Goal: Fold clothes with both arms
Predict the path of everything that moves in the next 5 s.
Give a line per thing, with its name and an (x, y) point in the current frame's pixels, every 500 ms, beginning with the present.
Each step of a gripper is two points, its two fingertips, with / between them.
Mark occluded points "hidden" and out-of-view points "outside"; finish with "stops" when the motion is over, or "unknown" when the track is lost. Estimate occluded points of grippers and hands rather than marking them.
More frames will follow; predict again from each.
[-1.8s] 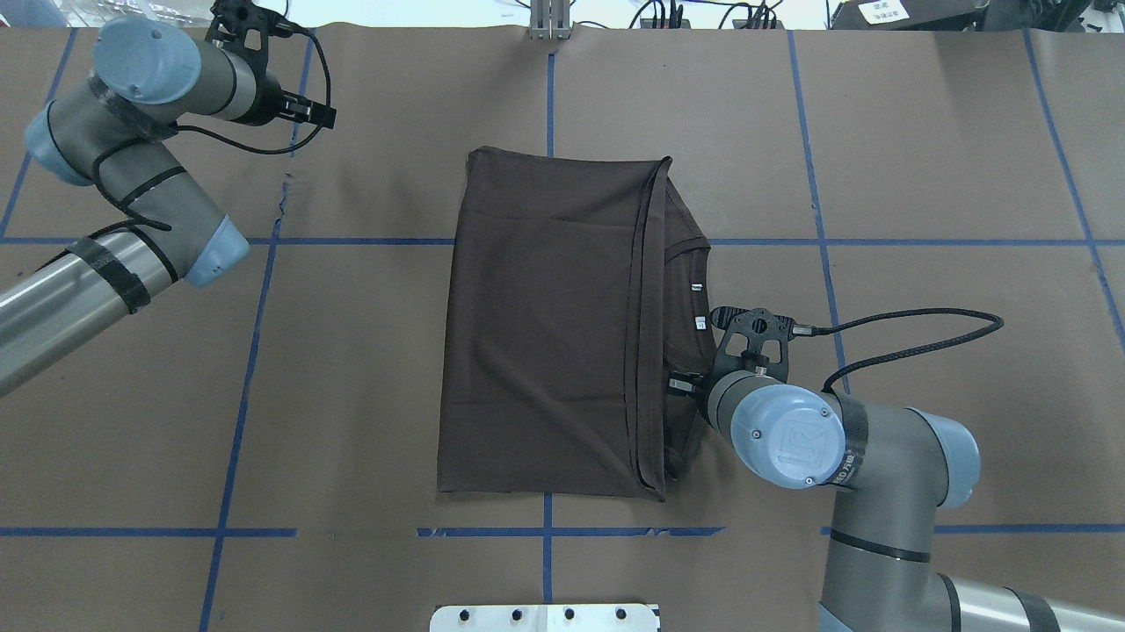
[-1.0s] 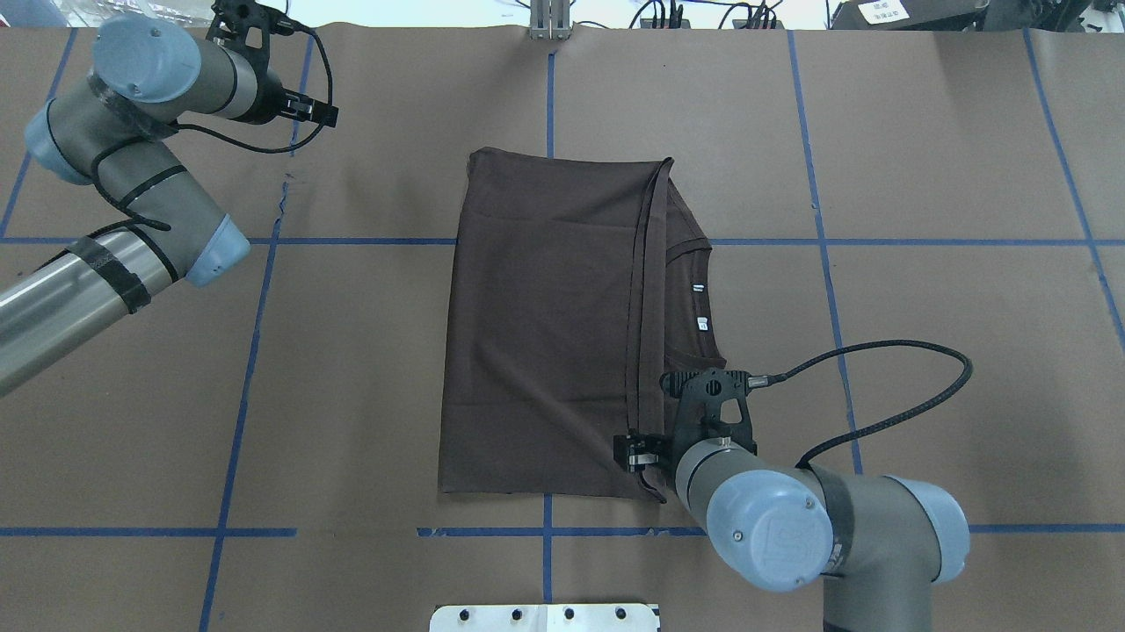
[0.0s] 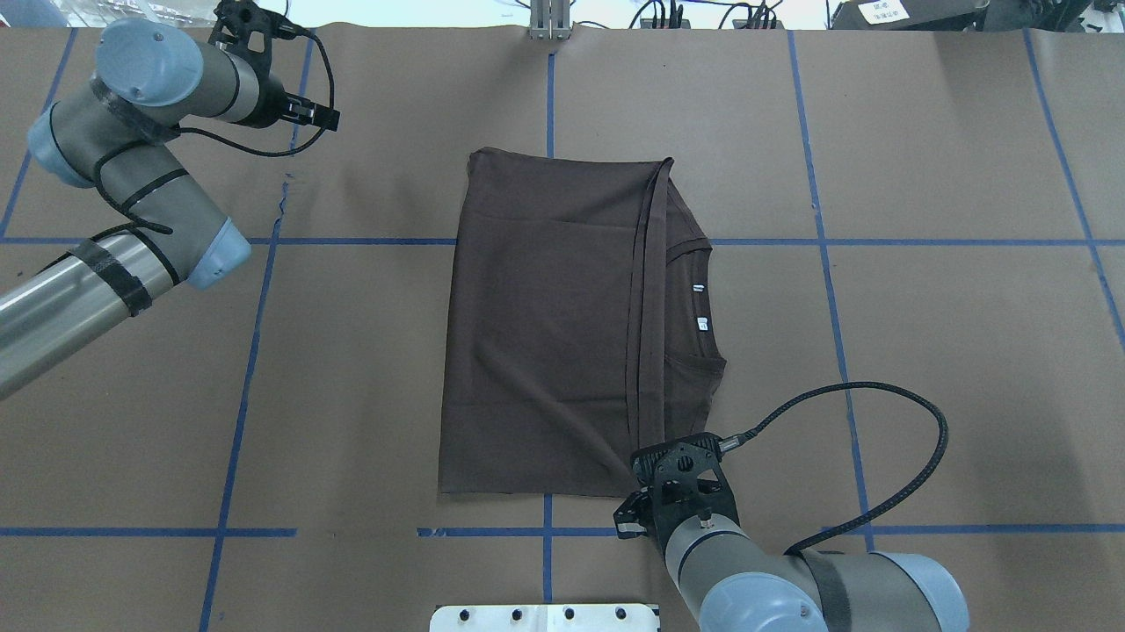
robot's left gripper: (277, 104)/(333, 122) (276, 106)/(332, 123) (276, 107)/(332, 124) (279, 108)/(335, 125) (325, 150)/(380, 160) (379, 294)/(434, 287) (436, 433)/(478, 417) (460, 487)/(492, 475) (463, 501)/(496, 490) (478, 500)/(489, 496) (487, 498)/(488, 498)
robot's right gripper: (647, 484)/(658, 481) (664, 476)/(665, 476) (708, 490)/(709, 490) (697, 500)/(720, 498) (659, 479)/(728, 479) (665, 431)/(734, 447) (683, 389)/(749, 412) (687, 382)/(754, 406) (689, 382)/(755, 406) (690, 383)/(755, 407) (689, 389)/(749, 416)

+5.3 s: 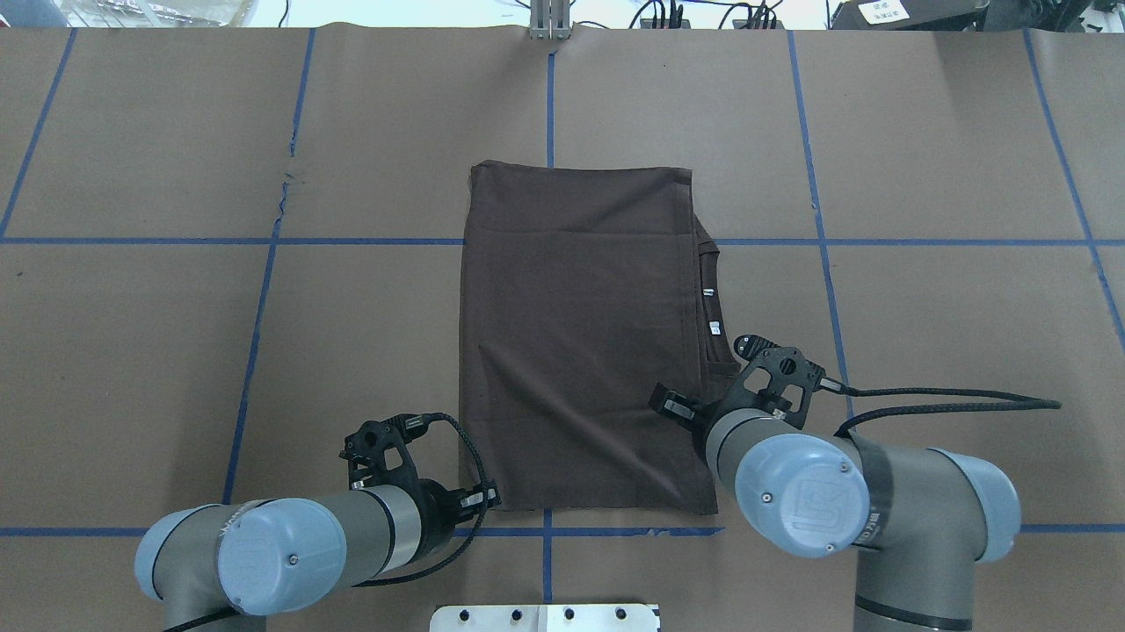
dark brown T-shirt: (589, 339) (589, 339) (589, 339) (589, 339) (589, 339) (588, 341) (576, 362) (564, 383) (557, 392) (557, 379) (557, 366)
robot's left gripper: (488, 498)/(489, 498) (492, 498)/(493, 498) (492, 498)/(493, 498) (492, 498)/(493, 497) (492, 498)/(493, 497) (493, 497)/(494, 497) (495, 497)/(496, 497) (482, 515)/(483, 514) (438, 545)/(439, 544) (445, 477)/(447, 477) (433, 346)/(434, 345)
robot's right gripper: (672, 399)/(730, 427) (650, 430)/(708, 456) (650, 450)/(708, 475) (651, 453)/(708, 478) (652, 455)/(703, 478) (660, 457)/(690, 473) (663, 458)/(665, 459) (649, 448)/(650, 449) (669, 483)/(671, 485) (650, 446)/(652, 447) (643, 360)/(645, 361)

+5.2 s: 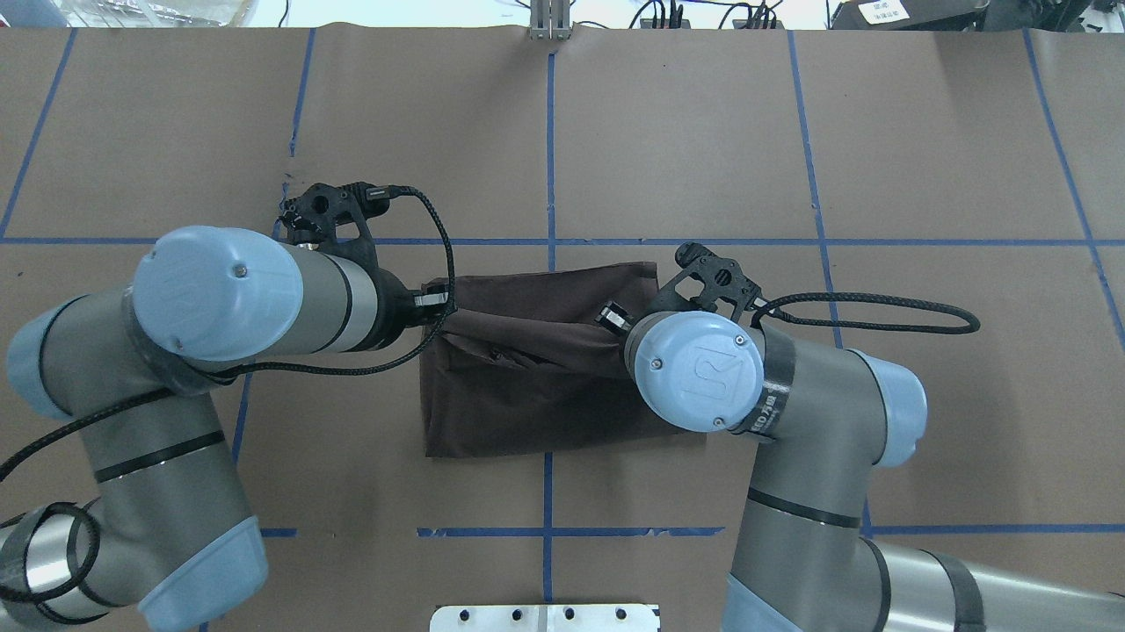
robot's left gripper: (429, 313)/(430, 313) (431, 279)/(432, 279) (433, 278)/(435, 277) (401, 269)/(455, 268) (393, 270)/(458, 270) (393, 270)/(457, 270) (393, 271)/(458, 271) (398, 281)/(462, 281) (409, 292)/(471, 294) (397, 290)/(458, 291) (351, 233)/(410, 234)
robot's right gripper: (639, 339)/(640, 340) (612, 300)/(614, 301) (607, 292)/(619, 298) (563, 291)/(617, 314) (537, 338)/(602, 350) (554, 312)/(616, 317) (590, 211)/(650, 218) (601, 151)/(662, 164) (615, 160)/(677, 175) (622, 164)/(683, 178) (623, 166)/(684, 180)

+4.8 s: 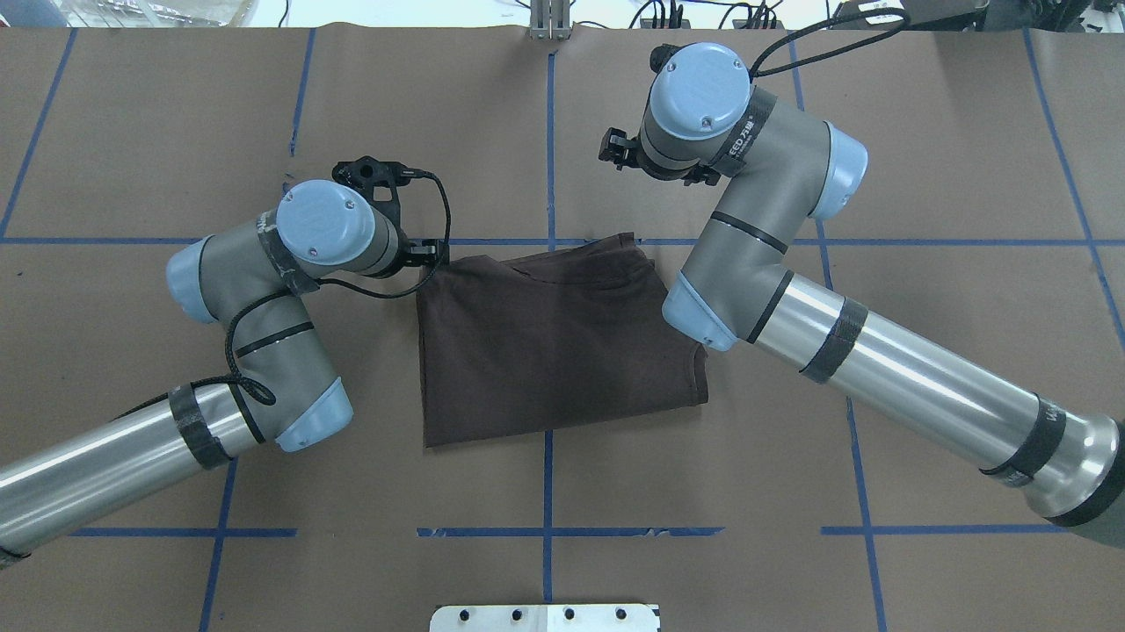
robot's left gripper: (373, 260)/(433, 260) (338, 207)/(397, 211) (340, 193)/(400, 199) (247, 177)/(312, 195) (15, 126)/(80, 165) outside outside outside outside outside outside
robot's right gripper: (622, 165)/(684, 179) (623, 168)/(684, 181) (653, 173)/(716, 182) (803, 182)/(876, 177) (1045, 200)/(1119, 182) outside outside stops

